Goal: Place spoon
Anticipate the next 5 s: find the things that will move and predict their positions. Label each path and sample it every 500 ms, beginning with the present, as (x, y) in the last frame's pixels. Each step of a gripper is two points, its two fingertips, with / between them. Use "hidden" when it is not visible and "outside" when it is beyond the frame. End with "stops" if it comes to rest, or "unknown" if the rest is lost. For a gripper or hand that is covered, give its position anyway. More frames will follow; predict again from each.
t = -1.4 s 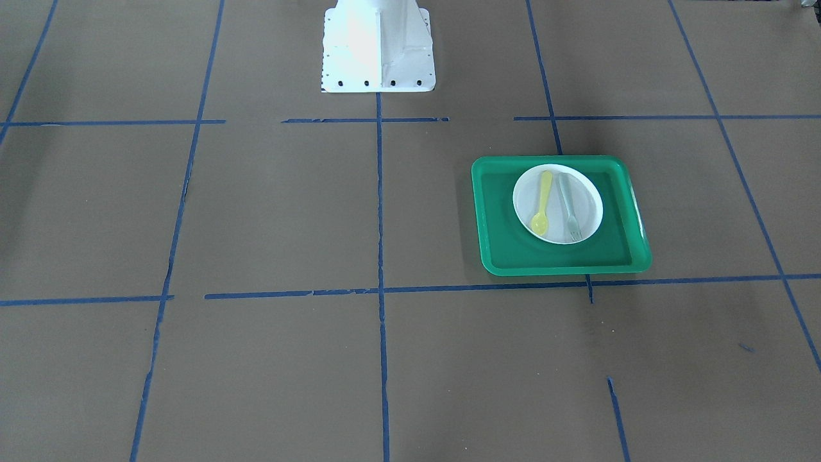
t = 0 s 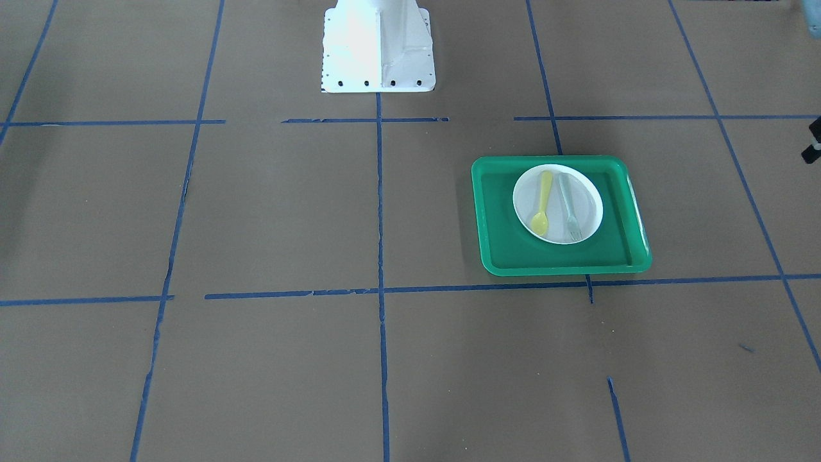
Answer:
robot's left gripper: outside/(816, 159) (734, 178)/(682, 175) (630, 200)/(584, 201) (585, 208)/(542, 209) (568, 208)/(536, 208) (560, 207)/(531, 207) (554, 207)/(527, 207) (544, 208)/(534, 208) (543, 206)/(539, 206) (557, 195)/(553, 195) (554, 184)/(550, 184)

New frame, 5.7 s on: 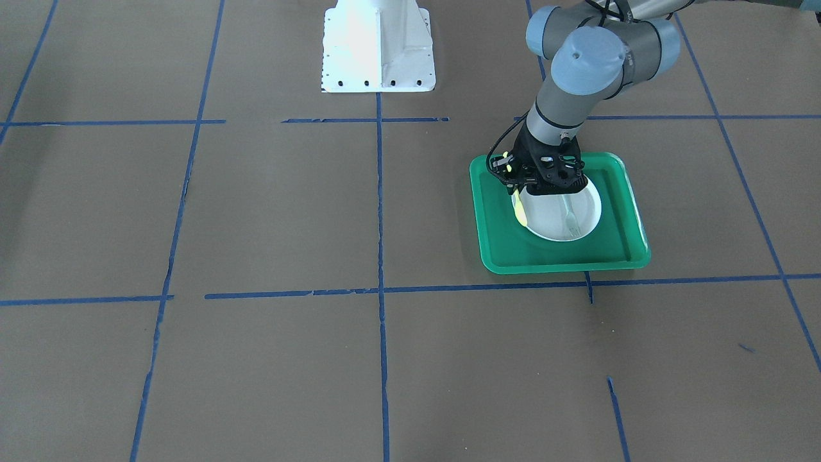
yellow plastic spoon: (516, 194) (503, 203) (503, 207) (505, 209) stops
robot's left gripper: (510, 198)/(506, 198) (500, 205)/(496, 205) (499, 208)/(495, 208) (501, 210)/(495, 210) (509, 208)/(488, 209) (536, 197)/(500, 199) (633, 198)/(577, 198) (798, 201)/(729, 194) outside outside outside

